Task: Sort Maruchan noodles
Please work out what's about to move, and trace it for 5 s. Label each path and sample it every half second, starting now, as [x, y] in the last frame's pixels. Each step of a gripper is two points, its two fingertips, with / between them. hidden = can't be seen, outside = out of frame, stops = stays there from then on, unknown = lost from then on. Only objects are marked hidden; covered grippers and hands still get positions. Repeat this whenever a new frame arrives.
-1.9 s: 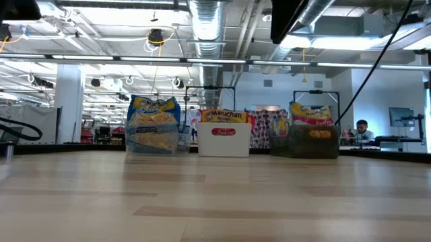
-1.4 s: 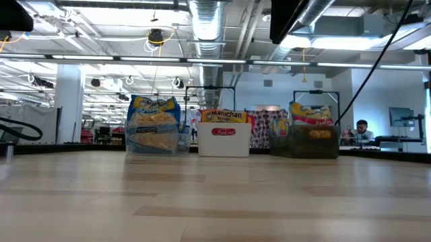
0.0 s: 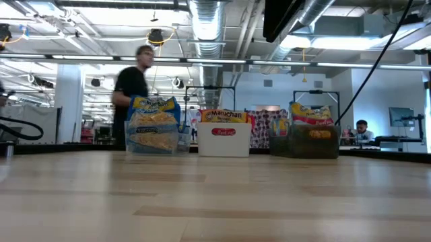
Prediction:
red Maruchan beef ramen packet: hidden [3, 155] [30, 154] [74, 153] [80, 152] [84, 152] stops
robot's left gripper: outside outside outside [80, 142]/[61, 144] [87, 140]/[71, 138] [94, 107]/[77, 103] [74, 68]/[55, 65] [62, 12]/outside outside outside [65, 39]/[59, 33]
robot's right gripper: [267, 38]/[271, 43] [267, 38]/[270, 43] [266, 38]/[269, 42] [265, 38]/[269, 42] [264, 37]/[268, 42] [259, 34]/[264, 40] [245, 27]/[252, 35] [217, 9]/[227, 24] [180, 23]/[189, 33] [143, 55]/[154, 60] [125, 68]/[139, 73]

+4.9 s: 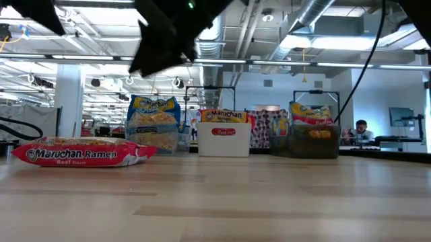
red Maruchan beef ramen packet: [84, 152] [84, 152] [84, 152] [83, 152] [83, 151] [91, 147] [118, 130] [144, 114] [190, 103] [224, 97] [226, 99]
robot's left gripper: [67, 31]/[60, 23] [65, 47]/[59, 41] stops
robot's right gripper: [131, 67]/[144, 72] [119, 76]/[133, 81] [111, 86]/[126, 91] [100, 119]/[116, 120] [102, 153]/[119, 153] [119, 162]/[123, 162] [133, 134]/[133, 134] [151, 102]/[152, 102] [191, 78]/[191, 78] [227, 85]/[228, 85] [228, 92]/[228, 92]

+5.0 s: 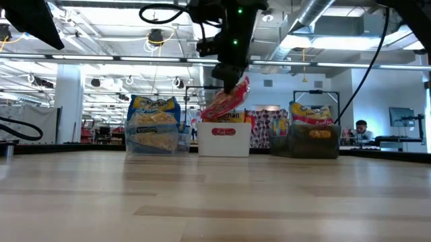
red Maruchan beef ramen packet: [226, 99] [227, 115] [227, 116] [228, 117] [226, 117] [225, 118] [224, 119] [225, 120] stops
robot's right gripper: [228, 92]/[228, 92] [233, 104]/[233, 103] [231, 110]/[230, 107] [232, 103]/[233, 98] [238, 106]/[240, 106] [238, 114]/[240, 115] [229, 116]/[232, 116] [231, 125]/[234, 125] [228, 114]/[231, 114] [227, 124]/[230, 124] [227, 118]/[230, 118]

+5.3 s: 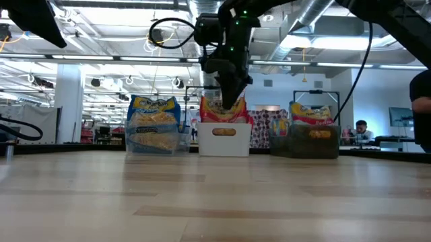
robot's left gripper: [67, 43]/[61, 36] [77, 25]/[71, 15] [69, 47]/[55, 34] [62, 36]/[39, 21] [42, 37]/[8, 21] [31, 45]/outside [27, 46]/outside [28, 60]/outside [34, 61]/outside [40, 62]/[5, 56] [63, 67]/[39, 63]
robot's right gripper: [226, 108]/[228, 109] [226, 38]/[227, 41] outside [271, 4]/[269, 9] [284, 34]/[283, 39] [296, 56]/[293, 61] [310, 79]/[307, 83] [313, 70]/[310, 74] [326, 53]/[323, 57] [332, 63]/[329, 67] [326, 78]/[326, 82]

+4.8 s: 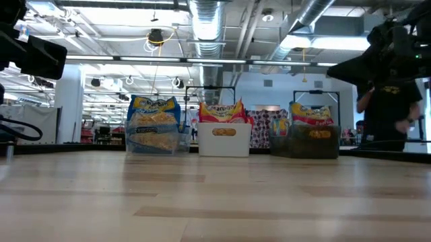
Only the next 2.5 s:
robot's left gripper: [53, 64]/[26, 59] [71, 68]/[51, 62] [93, 73]/[83, 70] [100, 79]/[94, 76] stops
robot's right gripper: [328, 70]/[327, 73] [326, 80]/[326, 84] stops

